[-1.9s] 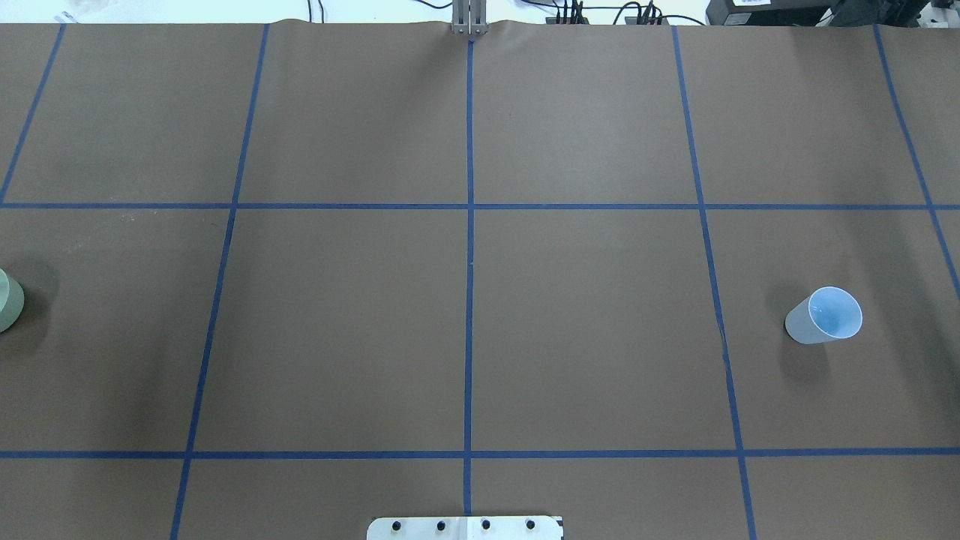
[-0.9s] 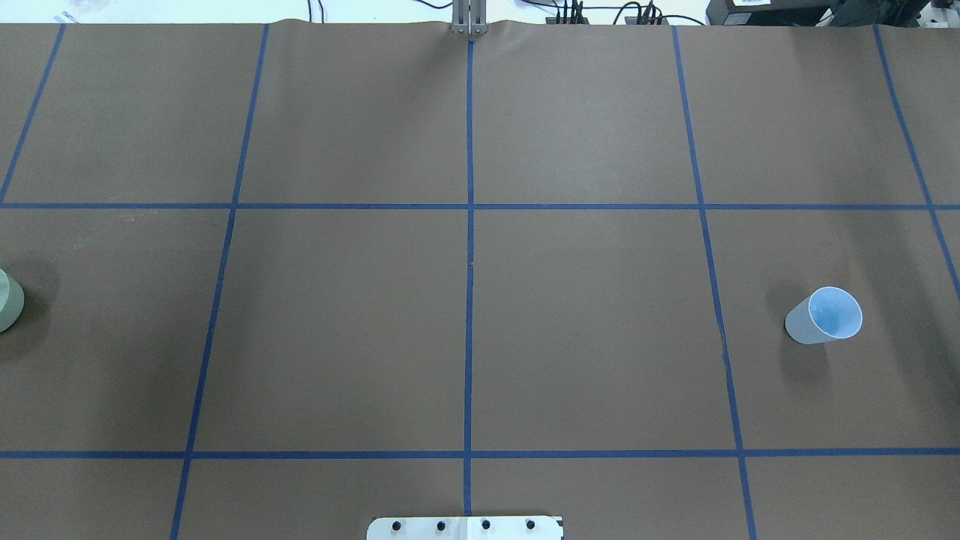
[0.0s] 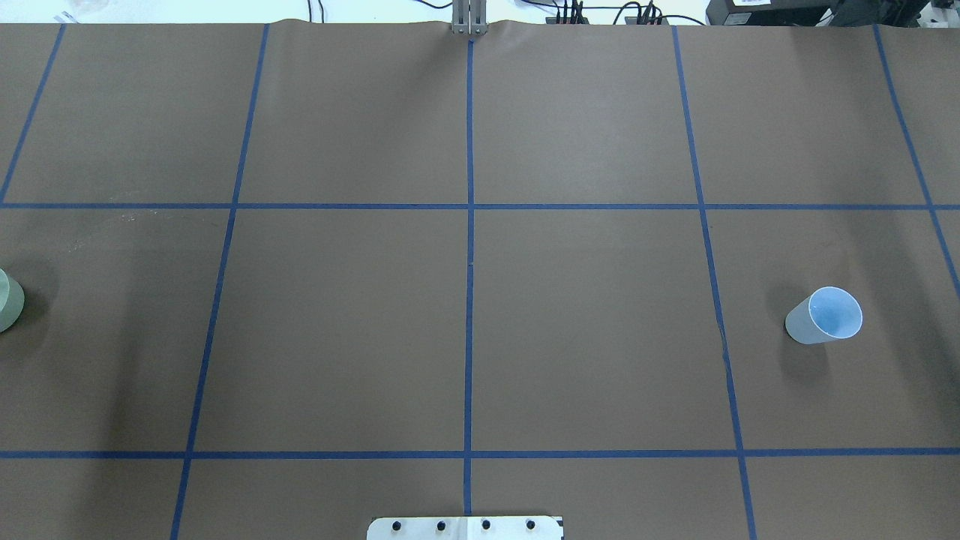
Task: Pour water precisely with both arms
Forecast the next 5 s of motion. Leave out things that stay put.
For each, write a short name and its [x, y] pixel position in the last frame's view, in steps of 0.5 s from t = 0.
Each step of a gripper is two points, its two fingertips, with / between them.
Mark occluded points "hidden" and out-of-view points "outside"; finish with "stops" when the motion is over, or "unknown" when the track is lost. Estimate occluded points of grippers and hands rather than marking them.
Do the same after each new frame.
pale green bowl: [3, 300] [3, 300] [3, 300] [3, 300] [6, 308] [16, 287] [38, 231] [146, 182] [297, 210] [445, 240] [472, 243]
robot's left gripper: outside outside outside outside outside outside outside [104, 201]/[106, 201] [297, 242]/[299, 241] [408, 262]/[410, 261] [442, 264]/[444, 263]

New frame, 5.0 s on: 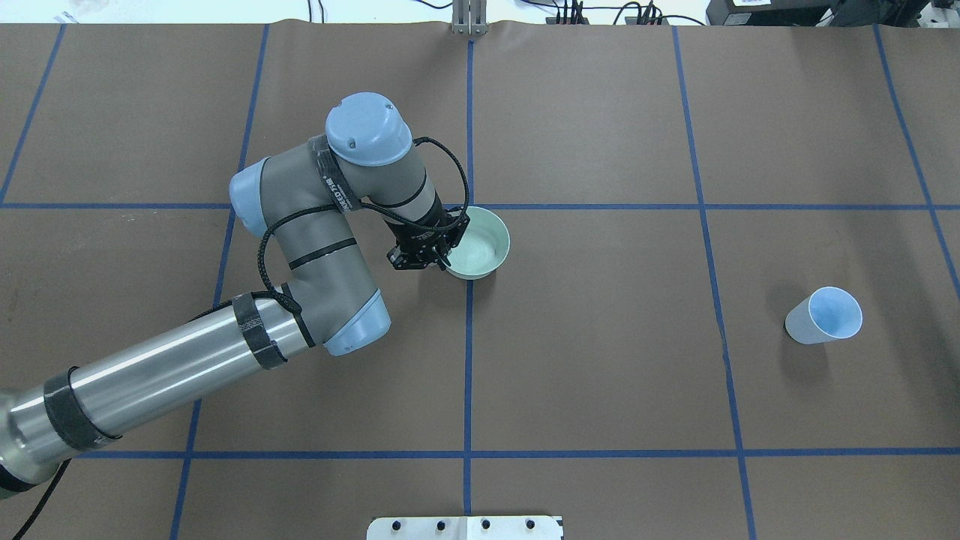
robot's left gripper: [442, 264]/[444, 263] [434, 263]/[448, 253] [408, 228]/[453, 195] [390, 204]/[439, 166] [367, 206]/[419, 168] [354, 204]/[406, 166] [345, 209]/[396, 171] [344, 210]/[395, 172] [332, 213]/[384, 178] stops
robot's right gripper: outside outside outside outside outside [958, 247]/outside [898, 269]/outside [850, 306]/[915, 309] [814, 342]/[878, 344] [802, 349]/[864, 350] [794, 340]/[855, 341]

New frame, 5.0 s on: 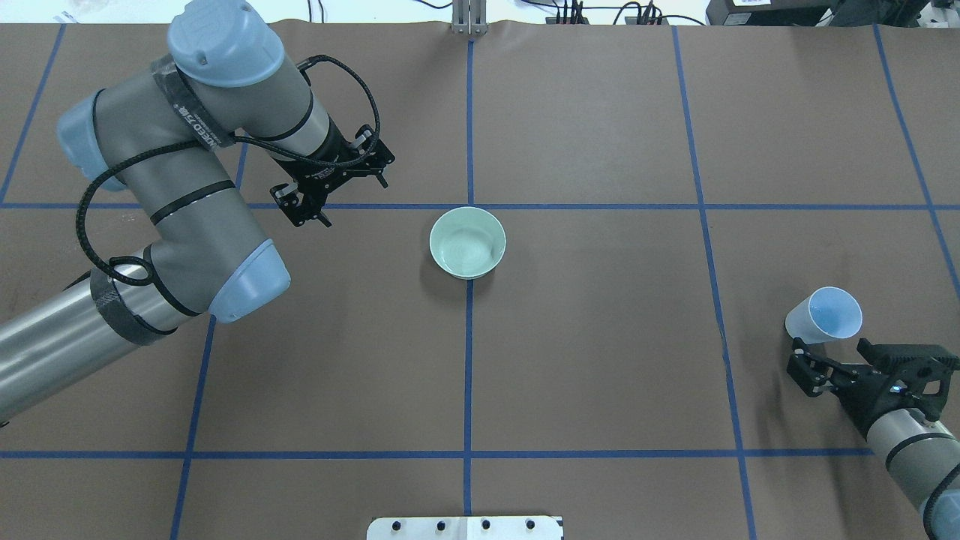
light blue cup: [825, 315] [825, 315] [826, 315] [827, 315] [826, 312] [816, 304] [808, 272] [713, 239] [632, 230] [571, 232] [522, 235]
robot's left gripper: [330, 219]/[381, 184] [329, 218]/[380, 183] [328, 217]/[379, 182] [328, 218]/[379, 183] [327, 218]/[378, 183] [327, 219]/[379, 185] [328, 217]/[379, 182] [283, 205]/[339, 176] [174, 182]/[236, 166] [108, 153]/[173, 146] [86, 144]/[151, 139]
robot's right gripper: [794, 339]/[854, 340] [790, 329]/[851, 330] [786, 326]/[846, 326] [792, 320]/[853, 320] [785, 313]/[845, 313] [780, 301]/[830, 302] [773, 272]/[819, 270] [680, 248]/[721, 234] [584, 229]/[626, 209] [521, 261]/[559, 236] [503, 248]/[539, 220]

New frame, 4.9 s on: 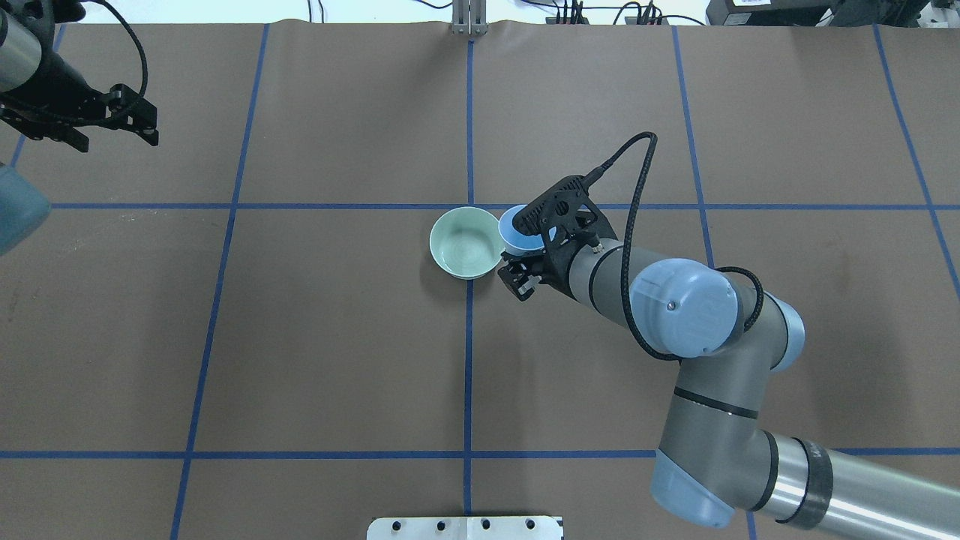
light blue cup: [525, 234] [514, 239] [502, 245] [492, 253] [490, 258] [488, 261] [489, 261] [494, 259] [499, 259] stops
robot's left gripper: [89, 145]/[154, 140] [81, 143]/[147, 138] [76, 140]/[141, 134] [68, 136]/[134, 131] stops
robot's right gripper: [506, 255]/[542, 226] [495, 245]/[530, 217] [481, 256]/[516, 229] [472, 265]/[507, 238] [472, 274]/[506, 247] [474, 275]/[508, 246] [477, 276]/[510, 247] stops

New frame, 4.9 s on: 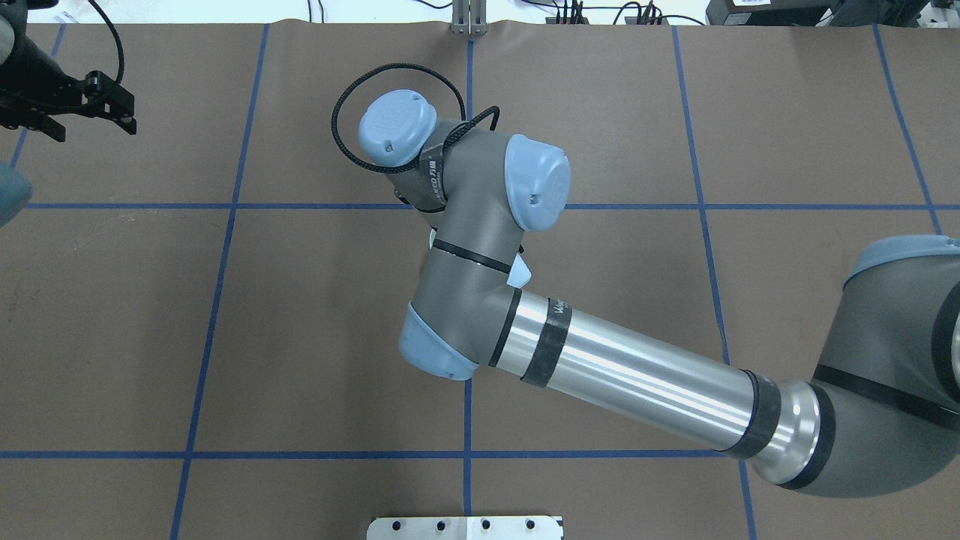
light blue cup: [497, 258] [519, 233] [551, 206] [677, 170] [810, 144] [861, 186] [904, 229] [936, 265] [928, 278] [920, 291] [917, 297]
robot's right gripper: [482, 281]/[515, 251] [480, 271]/[515, 243] [523, 215]/[562, 192] [615, 155]/[664, 143] [774, 147]/[828, 150] [897, 192]/[948, 199] [907, 238]/[957, 241] [909, 262]/[958, 264] [897, 276]/[945, 277] [884, 288]/[931, 288] [882, 295]/[928, 294]

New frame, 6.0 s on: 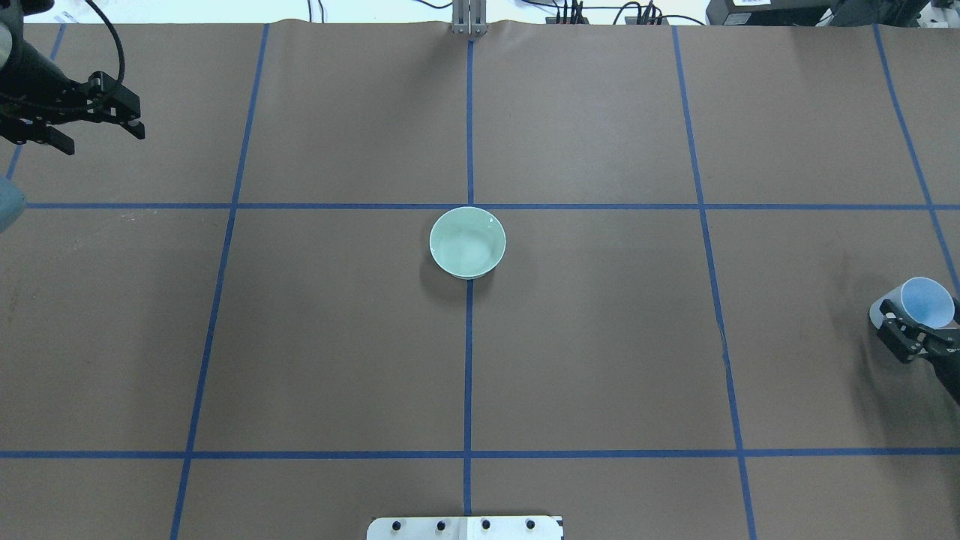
robot's left gripper: [75, 147]/[140, 134] [74, 148]/[140, 134] [74, 148]/[139, 135] [76, 146]/[141, 133] [99, 150]/[163, 138] [206, 177]/[268, 162] [312, 204]/[373, 183] [390, 230]/[448, 212] [413, 247]/[466, 231] [417, 255]/[462, 242] [438, 253]/[442, 251]
robot's right gripper: [883, 300]/[943, 299] [914, 304]/outside [913, 302]/outside [901, 299]/outside [897, 289]/[957, 280] [937, 247]/outside outside outside outside stops

